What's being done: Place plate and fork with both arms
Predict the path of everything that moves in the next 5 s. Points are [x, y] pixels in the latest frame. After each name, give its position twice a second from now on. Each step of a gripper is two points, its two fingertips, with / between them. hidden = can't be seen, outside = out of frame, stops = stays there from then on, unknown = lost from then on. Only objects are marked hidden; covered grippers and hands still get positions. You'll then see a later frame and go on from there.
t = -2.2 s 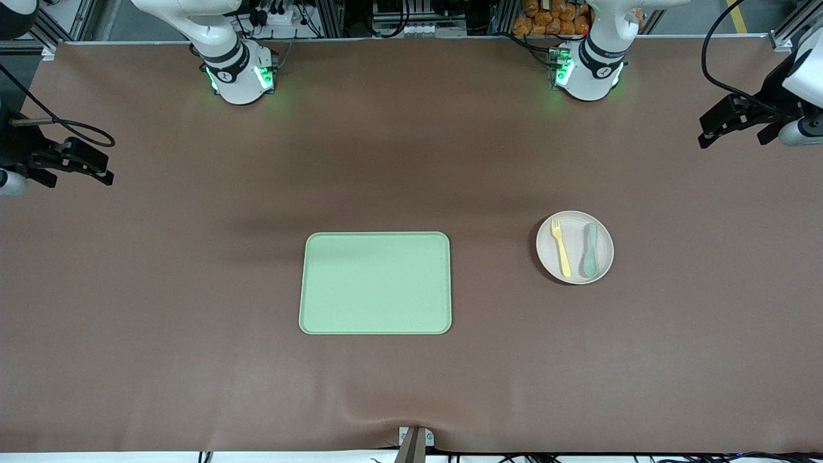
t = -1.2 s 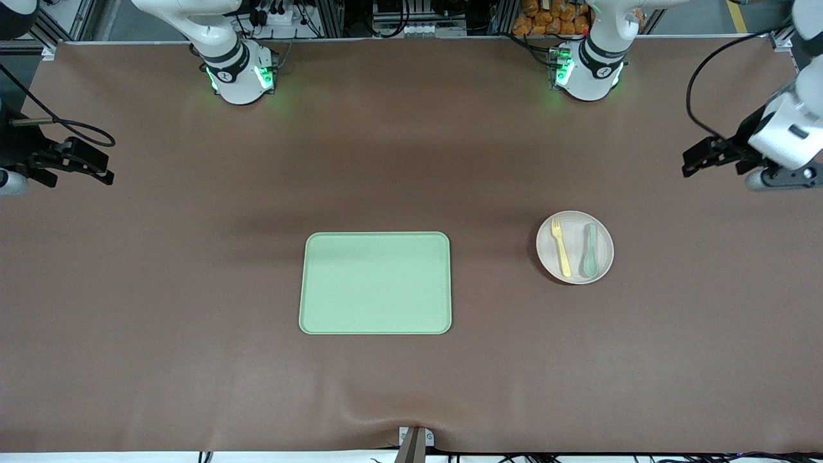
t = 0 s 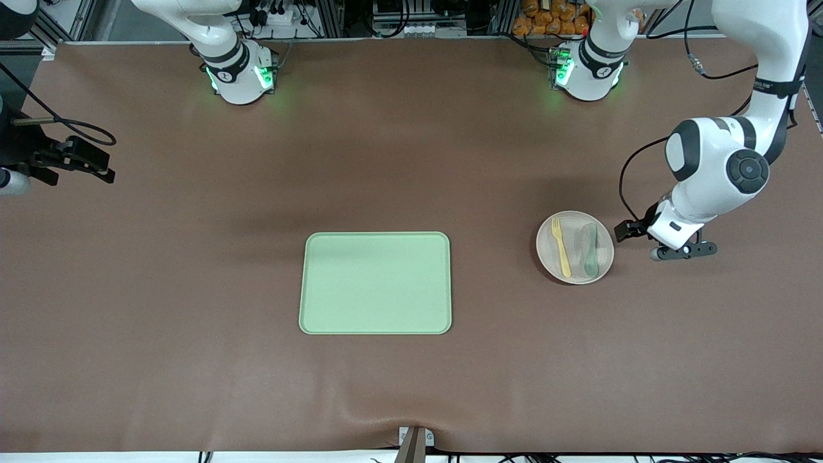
round beige plate: [575, 247] [575, 247] [575, 247] [575, 247] [571, 253] [564, 264] [557, 274] [528, 285] [467, 285] [422, 276] [408, 274]
yellow fork: [561, 247] [561, 247] [561, 247] [561, 247] [557, 253] [551, 264] [545, 275] [516, 285] [456, 285] [412, 276] [398, 273]
pale green spoon: [590, 250] [590, 250] [590, 250] [590, 250] [587, 255] [582, 265] [576, 276] [548, 287] [486, 288] [440, 280] [425, 278]
robot's left gripper: [620, 237]/[649, 234] [614, 243]/[638, 240] [607, 247]/[628, 244] [602, 247]/[617, 245] [607, 246]/[611, 246] [603, 250]/[604, 250] [596, 266]/[598, 266] [573, 277]/[574, 277] [503, 288]/[505, 288] [459, 273]/[461, 273] [439, 276]/[441, 276]

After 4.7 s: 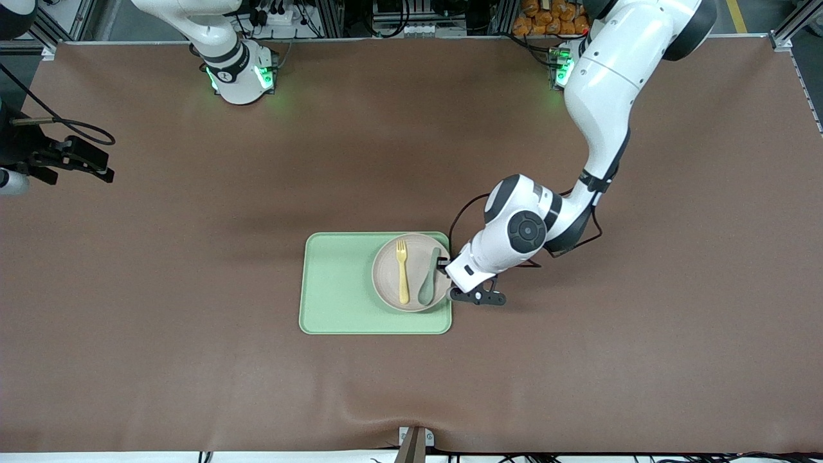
robot's left gripper: [449, 274]/[450, 274] [437, 276]/[439, 277] [427, 281]/[450, 284] [495, 281]/[538, 286] [624, 260]/[676, 261] [686, 201]/[741, 196] [691, 185]/[746, 179] [707, 190]/[762, 182] [719, 190]/[774, 181] stops
robot's right gripper: [58, 180]/[110, 178] [58, 180]/[110, 178] [73, 185]/[123, 182] [159, 214]/[207, 210] [242, 250]/[286, 249] [323, 264]/[363, 264] [356, 276]/[389, 275] [369, 279]/[396, 277] [378, 273]/[402, 271] stops

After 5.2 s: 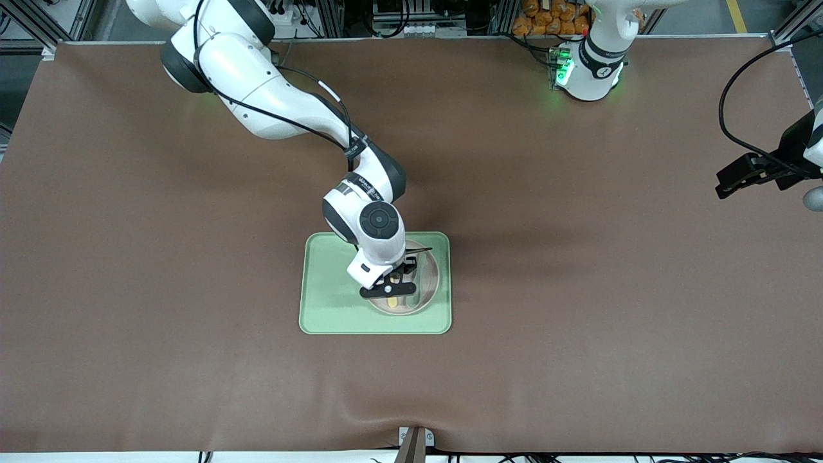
yellow fork: [391, 277] [381, 282] [371, 287] [346, 286] [341, 281] stops
robot's left gripper: [721, 194]/[776, 185] [719, 197]/[774, 189] [719, 198]/[773, 189] [719, 199]/[773, 190] [717, 201]/[771, 192] [714, 203]/[768, 195] [716, 200]/[770, 192] [709, 192]/[763, 184] [710, 183]/[765, 176] [710, 182]/[764, 176] [709, 176]/[764, 170]
robot's right gripper: [382, 276]/[396, 275] [387, 277]/[392, 276] [375, 284]/[381, 284] [333, 290]/[339, 290] [339, 278]/[344, 277] [331, 277]/[346, 275] [303, 284]/[339, 282] [249, 288]/[289, 291] [183, 248]/[229, 255] [84, 196]/[137, 201] [86, 171]/[139, 174]

